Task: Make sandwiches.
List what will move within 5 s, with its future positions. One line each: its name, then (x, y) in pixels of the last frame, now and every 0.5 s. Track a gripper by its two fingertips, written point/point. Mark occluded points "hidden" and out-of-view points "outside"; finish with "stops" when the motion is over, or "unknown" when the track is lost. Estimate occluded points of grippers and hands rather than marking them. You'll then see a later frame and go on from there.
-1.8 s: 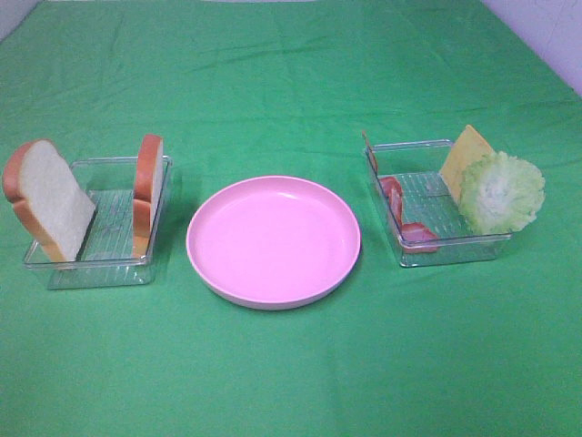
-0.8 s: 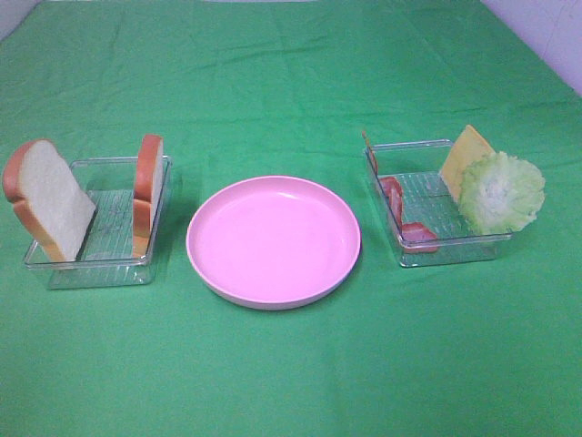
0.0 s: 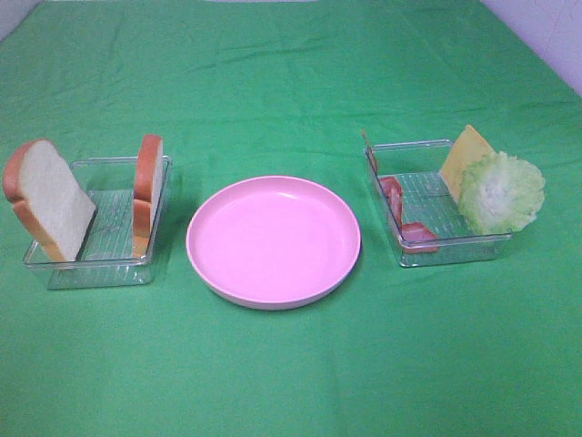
white bread slice: (147, 193) (147, 193) (147, 193) (147, 193) (147, 193) (147, 193) (149, 178) (152, 155) (226, 163) (305, 185) (322, 201)
left gripper: outside outside outside (60, 133)/(132, 133) (106, 180)/(172, 184) (121, 183)/(167, 185) (126, 159)/(161, 163) (126, 127)/(156, 135) (195, 134)/(221, 142) (271, 162)/(294, 165) (285, 181)/(307, 184)

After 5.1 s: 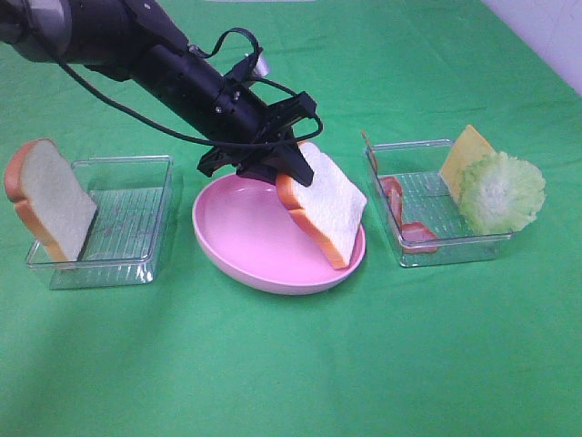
white bread slice: (323, 203) (304, 190) (300, 202) (296, 215) (290, 226) (279, 237) (272, 243) stops
left gripper: (286, 183)/(307, 186) (268, 168)/(290, 170) (262, 178)/(290, 178) (258, 190)/(291, 187) (247, 200)/(290, 193) (210, 188)/(265, 184) (166, 121)/(232, 124) outside outside outside outside

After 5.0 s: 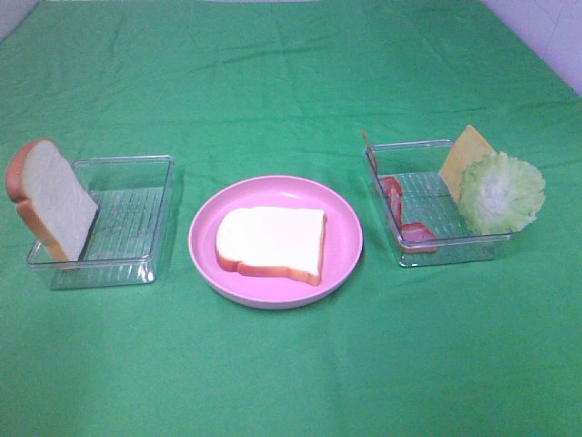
right gripper: outside outside outside (511, 157)/(567, 161) (501, 172)/(553, 174) (492, 178)/(541, 180) (500, 162)/(564, 162) (506, 172)/(575, 180) (495, 176)/(557, 188) (496, 181)/(548, 192) (496, 183)/(547, 193)

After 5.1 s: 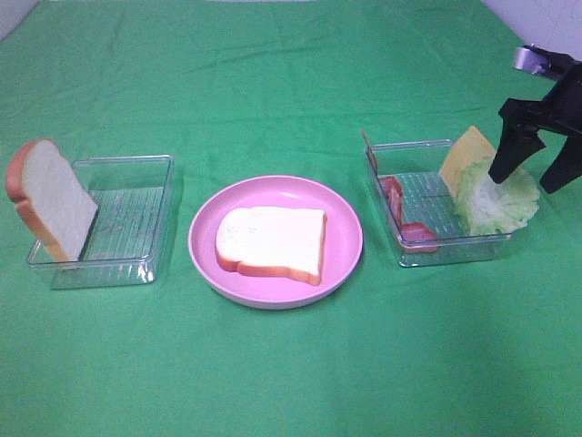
green lettuce leaf: (497, 198) (497, 198) (493, 197) (488, 196) (490, 194) (499, 165) (452, 141) (314, 159) (241, 187) (224, 198) (254, 220)
right gripper: (496, 182)/(547, 193) (491, 193)/(545, 203) (502, 195)/(534, 201) (512, 197)/(523, 200) (516, 193)/(523, 195) (522, 157)/(529, 159) (472, 129)/(478, 133) (331, 144)/(338, 147) (256, 172)/(264, 175) (244, 186)/(250, 189) (279, 207)/(286, 209)

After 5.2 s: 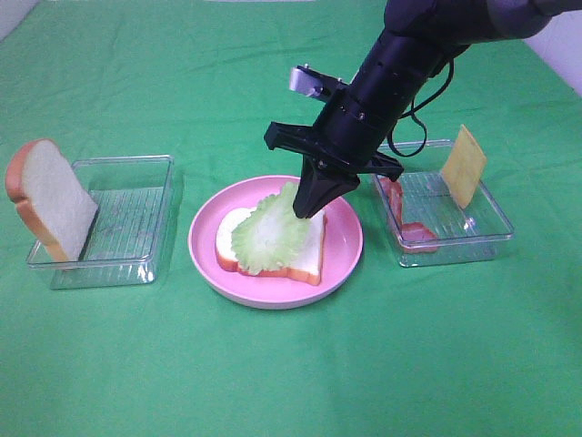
green lettuce leaf: (271, 230) (280, 242) stops
bacon strip: (406, 220) (406, 220) (406, 220) (406, 220) (406, 220) (407, 220) (409, 220) (406, 186) (368, 136) (293, 133) (252, 144)
right gripper: (298, 216)/(305, 218) (290, 202)/(334, 206) (339, 188)/(401, 180) (372, 189)/(429, 176) (372, 194)/(420, 188) (380, 201)/(414, 198) (393, 202)/(407, 199) (398, 164)/(404, 161) (368, 106)/(374, 106) (294, 97)/(299, 100) (246, 106)/(251, 112)

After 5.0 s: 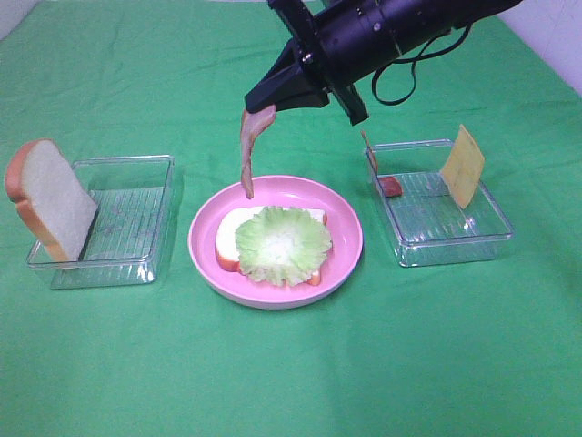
bacon strip: (252, 144) (211, 167) (212, 176) (214, 180) (219, 188) (249, 199) (280, 211) (284, 216) (288, 220) stops
right gripper: (246, 106)/(251, 112) (213, 129)/(217, 136) (213, 140)/(217, 147) (214, 145)/(218, 153) (227, 153)/(231, 160) (262, 168)/(268, 173) (296, 183)/(306, 186) (332, 158)/(361, 161) (367, 132)/(417, 137) (375, 117)/(421, 120) (358, 134)/(403, 139)

